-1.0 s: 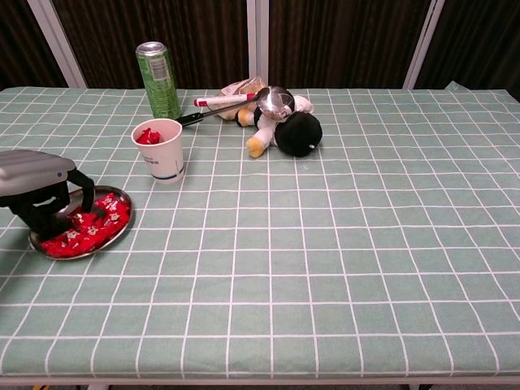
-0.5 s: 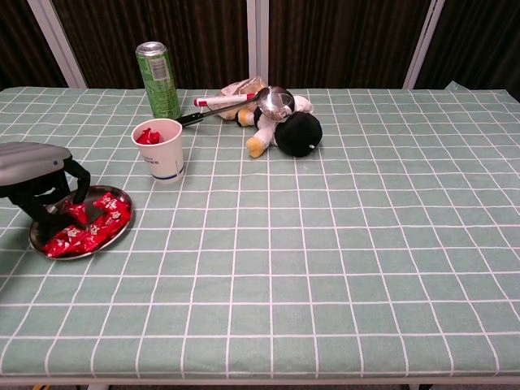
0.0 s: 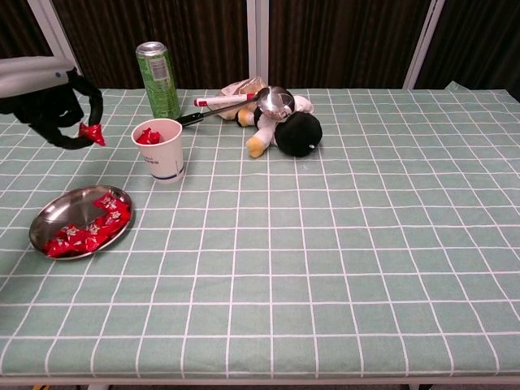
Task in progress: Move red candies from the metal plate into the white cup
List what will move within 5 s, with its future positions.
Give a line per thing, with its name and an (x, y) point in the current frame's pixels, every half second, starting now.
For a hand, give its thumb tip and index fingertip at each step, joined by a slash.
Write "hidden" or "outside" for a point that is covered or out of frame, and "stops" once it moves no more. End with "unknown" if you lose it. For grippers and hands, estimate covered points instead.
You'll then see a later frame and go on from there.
red wrapped candy: (92, 134) (143, 137) (164, 138) stops
red wrapped candy: (109, 203) (109, 203) (109, 203) (109, 203) (109, 203) (109, 203) (100, 184) (113, 145) (155, 112) (166, 124) (165, 127)
black and silver robot hand: (90, 141)/(93, 125) (133, 136)/(148, 119) (120, 137)/(139, 118) (87, 181)/(106, 163) (100, 210)/(117, 195) (100, 213)/(118, 198) (93, 192)/(103, 177) (108, 153)/(113, 137) (149, 119)/(155, 104) (154, 127)/(165, 113) (108, 108)/(124, 84)

